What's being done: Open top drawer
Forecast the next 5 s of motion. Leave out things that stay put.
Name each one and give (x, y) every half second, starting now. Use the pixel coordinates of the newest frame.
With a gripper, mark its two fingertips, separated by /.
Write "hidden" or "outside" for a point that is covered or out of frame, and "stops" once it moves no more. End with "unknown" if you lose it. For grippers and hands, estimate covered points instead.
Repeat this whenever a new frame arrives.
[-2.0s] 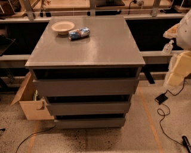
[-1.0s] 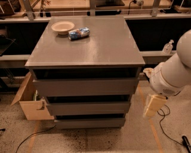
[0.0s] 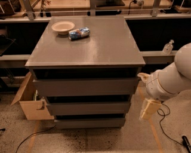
gray top drawer: (86, 83) (86, 83) (86, 83) (86, 83) (86, 83) (86, 83) (86, 83) (86, 83) (86, 83) (86, 85) (86, 87)
robot gripper: (138, 75)/(141, 119) (133, 74)/(138, 118) (130, 74)/(136, 115) (126, 75)/(132, 114) (119, 75)/(126, 112) (115, 73)/(122, 108) (112, 72)/(119, 105) (111, 72)/(117, 104) (110, 74)/(114, 101) (110, 78)/(112, 96) (110, 82)/(111, 95)

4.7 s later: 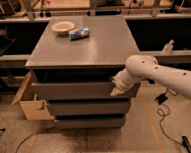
gray top drawer: (86, 85) (86, 87) (86, 88) (86, 90) (86, 91) stops
robot gripper: (110, 79)/(111, 95) (110, 83)/(111, 96) (110, 83)/(111, 97) (113, 87)/(114, 99) (115, 89)/(116, 100) (115, 89)/(116, 100) (115, 89)/(116, 100) (115, 89)/(116, 100) (115, 90)/(116, 100) (115, 90)/(116, 100) (115, 85)/(119, 108)

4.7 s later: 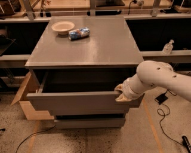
gray top drawer: (86, 91) (85, 92) (85, 92) (85, 92) (85, 93) (85, 95) (85, 97) (85, 98) (85, 100) (85, 101) (84, 102)
robot gripper: (115, 90)/(116, 100) (115, 83)/(121, 113) (117, 83)/(123, 117) (119, 87)/(122, 116) (120, 91)/(122, 116) (121, 97)/(122, 111) (122, 101)/(124, 114) (123, 102)/(124, 115) (125, 105)/(126, 118) (126, 108)/(127, 120) (127, 111)/(127, 123)

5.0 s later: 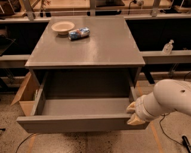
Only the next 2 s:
robot gripper: (127, 111)/(127, 123) (127, 111)/(127, 123) (127, 105)/(129, 129) (132, 96)/(136, 135) (147, 86)/(151, 132)

